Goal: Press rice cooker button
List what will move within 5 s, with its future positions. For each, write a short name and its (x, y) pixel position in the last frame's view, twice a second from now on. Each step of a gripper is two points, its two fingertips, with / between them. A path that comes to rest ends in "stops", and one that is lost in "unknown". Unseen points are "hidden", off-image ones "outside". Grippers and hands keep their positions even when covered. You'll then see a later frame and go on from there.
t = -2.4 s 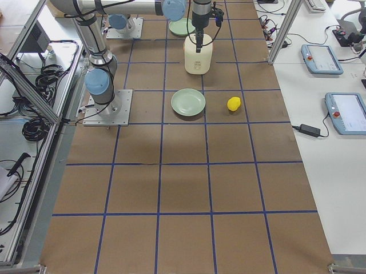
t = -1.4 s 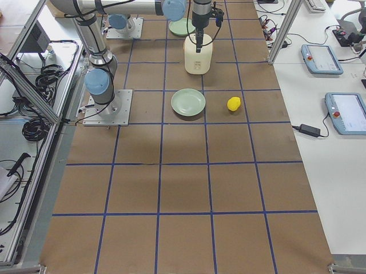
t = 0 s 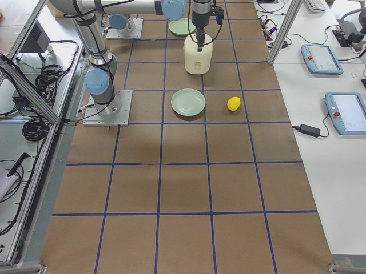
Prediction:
black robot gripper: (198, 51)/(201, 51) (198, 48)/(200, 48) (198, 43)/(200, 43) (198, 38)/(200, 38) (201, 39)/(204, 39) (203, 42)/(206, 41) (204, 44)/(207, 43) (204, 45)/(208, 45) (203, 47)/(207, 46) stops

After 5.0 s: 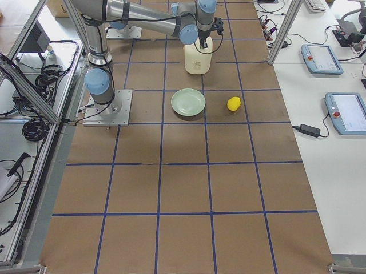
cream rice cooker: (198, 54) (198, 54) (198, 54) (198, 54) (198, 53) (198, 50) (198, 47) stops
black robot gripper: (201, 48)/(205, 47) (201, 48)/(205, 48) (201, 48)/(205, 48) (202, 48)/(206, 48) (202, 47)/(206, 47) (201, 43)/(204, 42) (199, 38)/(202, 38) (198, 38)/(200, 38) (196, 42)/(198, 42) (197, 43)/(199, 43) (199, 44)/(201, 44)

